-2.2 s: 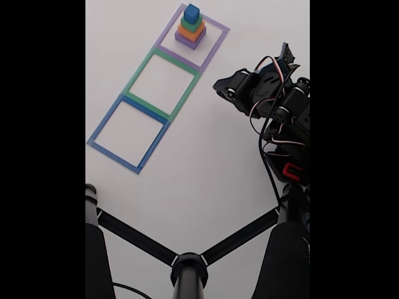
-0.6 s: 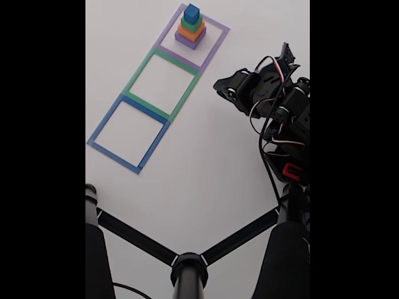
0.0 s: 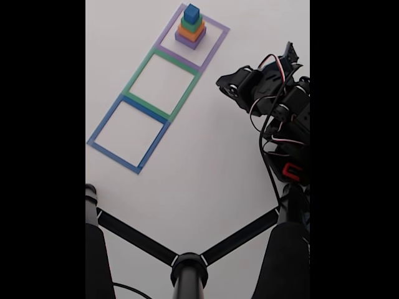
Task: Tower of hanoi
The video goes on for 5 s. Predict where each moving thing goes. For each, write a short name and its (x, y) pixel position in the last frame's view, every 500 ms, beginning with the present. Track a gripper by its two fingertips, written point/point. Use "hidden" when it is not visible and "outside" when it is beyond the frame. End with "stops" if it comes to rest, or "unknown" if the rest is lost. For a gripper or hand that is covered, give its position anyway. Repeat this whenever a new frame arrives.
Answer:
black robot gripper: (217, 83)/(220, 88) (207, 47)/(209, 50) (209, 13)/(211, 14) (210, 7)/(214, 5) (208, 13)/(214, 9) (199, 18)/(213, 8) (188, 26)/(219, 3) (190, 27)/(224, 4) (182, 34)/(213, 11) (173, 28)/(203, 6) (171, 26)/(197, 6)

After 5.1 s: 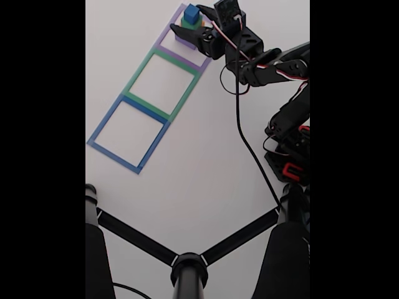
small blue cube: (191, 14) (190, 14) (189, 12) (182, 1) (188, 8) (189, 26) (185, 45) (173, 65) (175, 72) (174, 72) (171, 74)
black robot gripper: (171, 26)/(196, 6) (177, 18)/(194, 7) (180, 13)/(193, 6) (172, 3)/(185, 0) (178, 16)/(191, 2) (179, 35)/(193, 19) (176, 53)/(189, 37) (165, 70)/(177, 56) (168, 77)/(178, 65) (167, 76)/(177, 65) (164, 78)/(174, 67)

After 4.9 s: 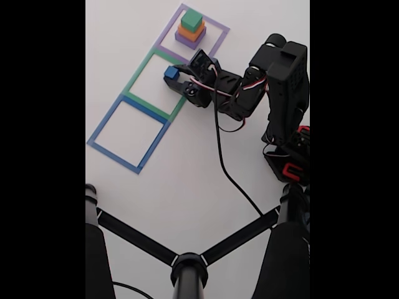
black robot gripper: (165, 78)/(175, 66) (161, 81)/(171, 69) (151, 83)/(165, 62) (159, 61)/(173, 40) (199, 35)/(212, 12) (216, 38)/(237, 12) (205, 36)/(240, 9) (186, 35)/(220, 11) (178, 30)/(211, 9) (174, 37)/(204, 16) (173, 33)/(200, 12)

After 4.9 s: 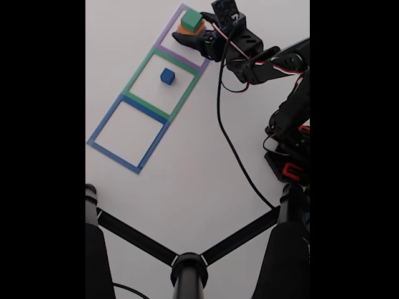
green cube: (191, 20) (191, 20) (190, 21) (189, 21) (187, 23) (183, 16) (181, 16) (183, 48) (166, 88) (151, 112) (141, 122)
black robot gripper: (173, 34)/(201, 13) (172, 28)/(197, 10) (172, 27)/(195, 11) (175, 27)/(195, 12) (176, 27)/(193, 14) (173, 22)/(189, 9) (172, 26)/(187, 10) (173, 63)/(190, 34) (159, 102)/(169, 74) (144, 125)/(151, 101) (135, 133)/(140, 111)

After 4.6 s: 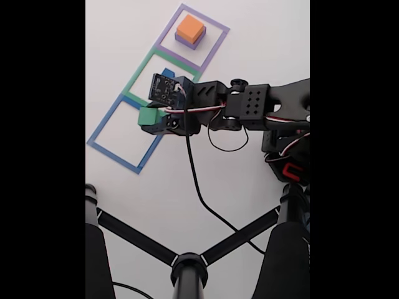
green cube: (148, 116) (139, 123) (134, 129) stops
black robot gripper: (142, 128)/(148, 105) (133, 134)/(138, 113) (127, 140)/(131, 118) (123, 144)/(127, 118) (129, 132)/(134, 102) (157, 95)/(165, 72) (185, 59)/(195, 41) (173, 76)/(197, 45) (164, 81)/(186, 53) (157, 86)/(177, 59) (156, 88)/(171, 65)

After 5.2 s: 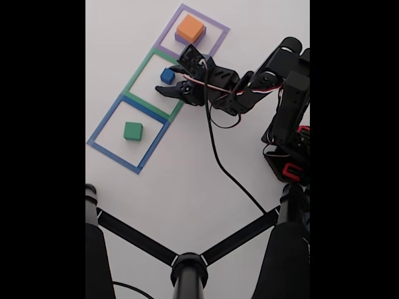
small blue cube: (168, 76) (162, 69) (157, 62) (174, 68) (191, 74) (166, 97) (144, 116) (134, 124) (132, 126) stops
black robot gripper: (156, 88)/(169, 68) (153, 78)/(165, 61) (150, 69)/(161, 54) (167, 77)/(176, 59) (183, 86)/(192, 63) (160, 108)/(167, 87) (138, 125)/(143, 107) (129, 132)/(133, 115) (126, 135)/(129, 118) (124, 136)/(128, 120) (117, 124)/(121, 107)

